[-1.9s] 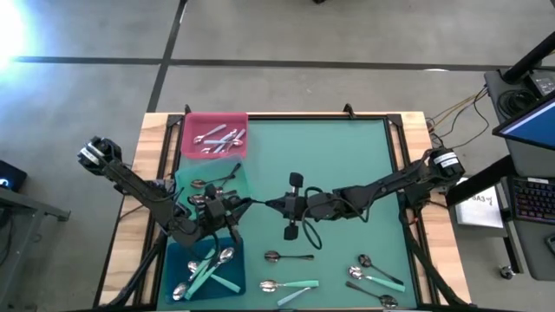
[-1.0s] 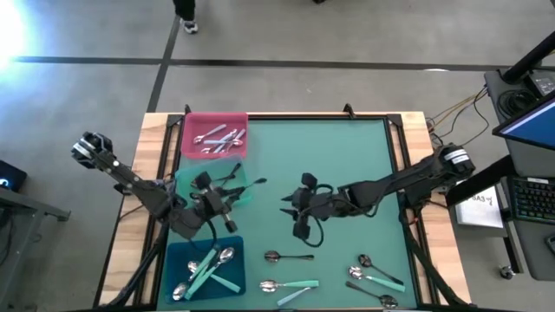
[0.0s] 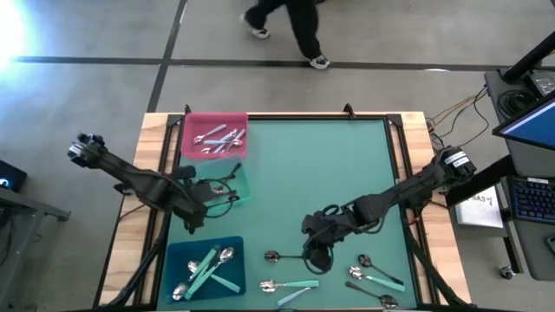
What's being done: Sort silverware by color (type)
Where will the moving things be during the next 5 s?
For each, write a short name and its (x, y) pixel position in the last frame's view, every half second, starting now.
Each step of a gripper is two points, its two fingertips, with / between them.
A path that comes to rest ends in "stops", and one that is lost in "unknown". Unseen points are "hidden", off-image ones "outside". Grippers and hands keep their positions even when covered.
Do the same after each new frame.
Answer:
green-handled spoon: (289, 284) (289, 284) (289, 284) (289, 284) (289, 284) (292, 273) (264, 233) (241, 238) (232, 242) (232, 248) (234, 249)
robot's left gripper: (203, 197)/(203, 197) (215, 197)/(216, 201) (246, 221)/(247, 228) (237, 252)/(236, 261) (234, 259)/(233, 267) (233, 257)/(232, 265) (232, 250)/(232, 258) (239, 235)/(241, 242) (241, 236)/(243, 243) (242, 239)/(244, 244) (243, 244)/(244, 248)
robot's right gripper: (303, 255)/(304, 249) (304, 261)/(305, 253) (301, 276)/(301, 269) (288, 292)/(288, 283) (290, 284)/(290, 277) (292, 274)/(292, 272) (264, 234)/(265, 232) (238, 235)/(239, 232) (226, 240)/(227, 238) (224, 245)/(225, 243) (226, 247)/(227, 242)

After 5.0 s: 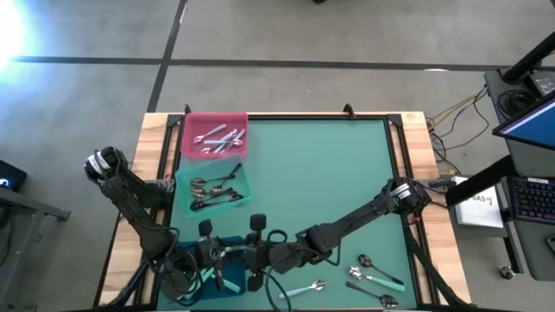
green-handled spoon: (234, 249) (216, 261) (213, 265) (211, 268) stops
pale blue-handled spoon: (302, 289) (302, 289) (302, 289) (302, 289) (302, 289) (302, 289) (302, 289) (301, 288) (293, 276) (275, 254) (256, 232)
robot's left gripper: (243, 244)/(244, 248) (241, 261)/(241, 265) (203, 272)/(202, 276) (193, 275)/(192, 284) (199, 271)/(198, 280) (201, 270)/(200, 278) (201, 270)/(201, 278) (211, 262)/(211, 270) (219, 268)/(218, 277) (238, 245)/(239, 255) (229, 215)/(234, 223)
robot's right gripper: (226, 247)/(227, 242) (257, 240)/(260, 224) (286, 251)/(290, 239) (312, 256)/(317, 245) (320, 284)/(322, 274) (307, 293)/(306, 284) (304, 293)/(303, 284) (303, 287)/(303, 286) (296, 287)/(296, 286) (270, 237)/(271, 237) (258, 211)/(258, 210)

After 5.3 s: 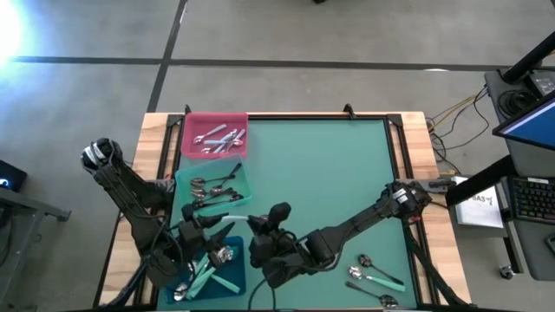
pale blue-handled spoon: (245, 218) (244, 219) (243, 219) (242, 204) (226, 162) (212, 144) (208, 139) stops
robot's left gripper: (229, 214)/(234, 221) (233, 216)/(234, 218) (236, 219)/(237, 220) (235, 206)/(236, 207) (234, 161)/(235, 162) (210, 129)/(211, 130) (204, 121)/(205, 122) (221, 131)/(222, 133) (224, 127)/(225, 129) (210, 126)/(213, 131) (194, 123)/(200, 129)
robot's right gripper: (250, 216)/(250, 215) (247, 218)/(247, 218) (247, 219)/(247, 217) (247, 216)/(250, 207) (254, 173)/(257, 164) (266, 149)/(267, 142) (280, 147)/(281, 141) (296, 158)/(297, 153) (283, 176)/(283, 171) (292, 183)/(292, 178) (294, 201)/(294, 197)

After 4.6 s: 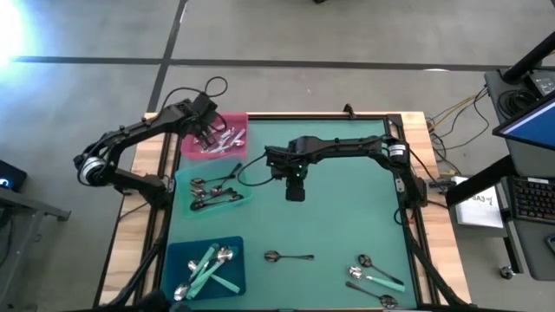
black metal spoon: (289, 257) (289, 257) (289, 257) (289, 257) (289, 255) (289, 253) (290, 250) (279, 223) (256, 194) (247, 194) (244, 196)
robot's left gripper: (199, 123)/(204, 130) (207, 130)/(212, 135) (240, 164)/(242, 170) (238, 201)/(238, 209) (236, 221)/(236, 231) (241, 226)/(240, 236) (235, 231)/(234, 241) (240, 226)/(241, 236) (245, 200)/(250, 209) (242, 190)/(249, 198) (243, 191)/(250, 199)
robot's right gripper: (292, 186)/(292, 182) (295, 210)/(295, 205) (296, 243)/(295, 238) (289, 260)/(289, 254) (290, 258)/(290, 252) (291, 253)/(291, 251) (293, 249)/(293, 249) (282, 220)/(282, 220) (252, 185)/(252, 184) (239, 193)/(239, 193) (238, 194)/(238, 194)

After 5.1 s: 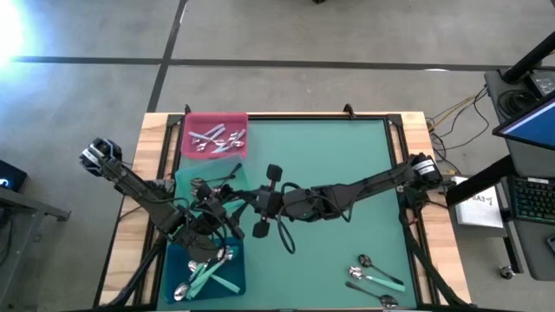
black metal spoon: (244, 196) (244, 196) (242, 198) (243, 199) (234, 191) (226, 188) (221, 191) stops
robot's left gripper: (243, 191)/(249, 199) (244, 191)/(250, 200) (247, 193)/(252, 200) (251, 197)/(251, 198) (245, 194)/(245, 194) (214, 176)/(214, 176) (193, 192)/(193, 192) (194, 196)/(195, 198) (205, 195)/(209, 203) (215, 198)/(218, 206) (222, 201)/(224, 209)
robot's right gripper: (239, 192)/(239, 192) (238, 192)/(238, 192) (237, 197)/(237, 197) (238, 198)/(238, 198) (246, 186)/(247, 180) (256, 157)/(260, 149) (247, 146)/(251, 139) (269, 156)/(272, 150) (294, 202)/(296, 196) (320, 253)/(323, 246) (354, 271)/(358, 265)

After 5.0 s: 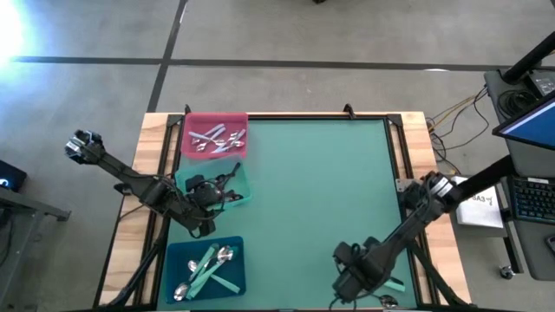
green-handled spoon: (376, 279) (376, 279) (376, 279) (376, 281) (354, 259) (311, 222) (288, 212) (283, 216) (267, 212) (241, 203) (220, 198)
robot's left gripper: (222, 201)/(224, 209) (223, 201)/(226, 209) (225, 201)/(228, 210) (226, 202)/(228, 210) (228, 199)/(230, 207) (252, 213)/(252, 222) (266, 211)/(268, 220) (271, 213)/(273, 221) (272, 215)/(273, 218) (259, 209)/(259, 212) (223, 197)/(224, 200)
robot's right gripper: (354, 271)/(358, 265) (369, 285)/(373, 279) (372, 281)/(376, 276) (373, 280)/(373, 279) (352, 267)/(352, 266) (289, 217)/(290, 216) (267, 211)/(268, 210) (265, 216)/(265, 215) (264, 220)/(265, 215) (276, 215)/(279, 205) (284, 215)/(286, 208)

